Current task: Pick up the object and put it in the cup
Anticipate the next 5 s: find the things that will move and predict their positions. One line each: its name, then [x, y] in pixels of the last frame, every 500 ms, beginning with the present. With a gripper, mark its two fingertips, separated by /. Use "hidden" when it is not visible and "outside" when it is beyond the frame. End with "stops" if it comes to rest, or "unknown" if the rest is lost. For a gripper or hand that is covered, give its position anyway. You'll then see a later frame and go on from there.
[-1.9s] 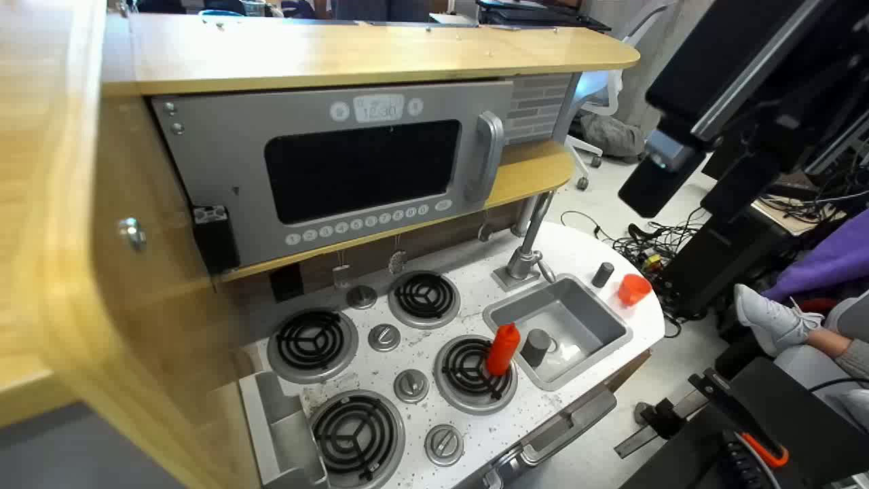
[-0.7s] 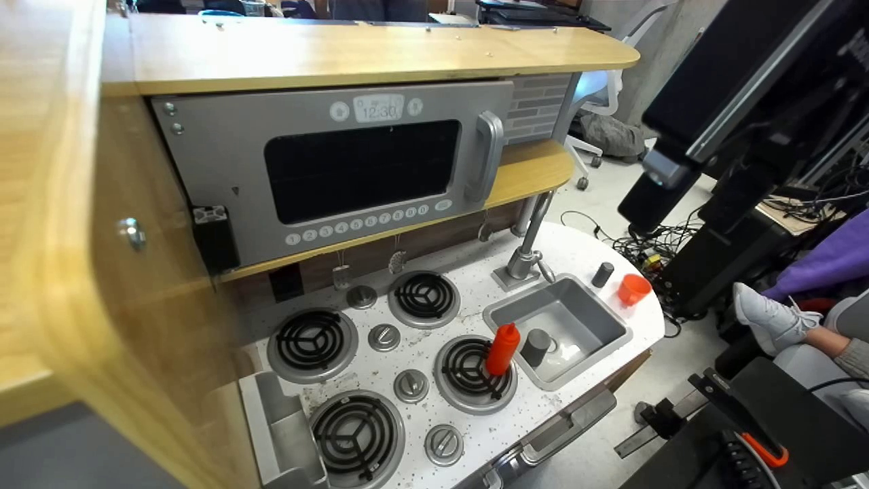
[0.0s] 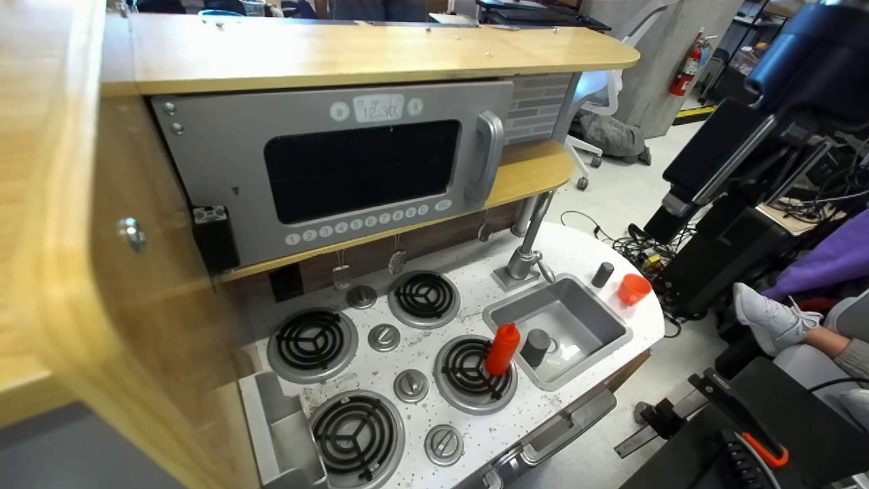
gripper: [704, 232]/[657, 236] [658, 230]/[621, 239] [634, 232]/[601, 243] [633, 235]/[603, 247] [626, 244]/[597, 257] [622, 249]/[595, 263] [617, 255]/[591, 270] [616, 259]/[590, 275] [615, 263]/[590, 280] [616, 264]/[593, 279] [610, 272]/[601, 278]

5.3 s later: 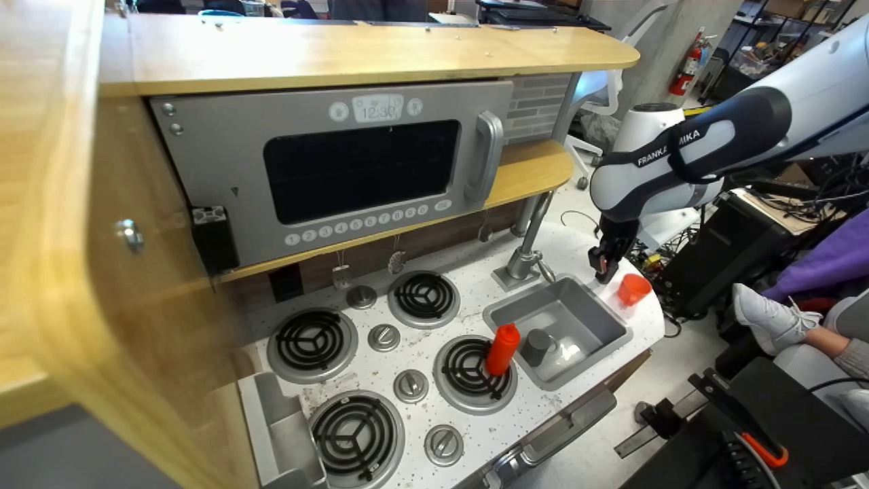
small dark gray cylinder: [606, 272] [625, 249] [648, 244] [640, 269] [631, 277] [633, 273] [640, 270] [645, 270] [646, 273] [644, 278] [641, 282]
gripper: [610, 272]/[602, 277] [630, 248]/[621, 254] [655, 248]/[648, 254] [643, 270]/[636, 276] [633, 279]/[626, 285] [633, 273]/[626, 279] [644, 269]/[636, 275] [649, 269]/[641, 275] [651, 273]/[643, 278] [650, 278]/[642, 284] [656, 273]/[637, 286]

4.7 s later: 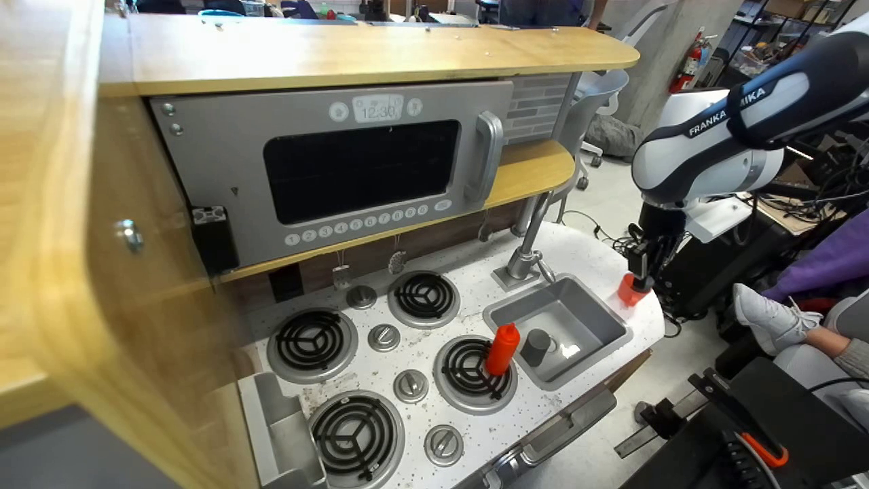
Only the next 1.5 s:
gripper: [652, 278]/[640, 285] [659, 269]/[634, 284] [663, 248]/[637, 264] [697, 243]/[672, 258]

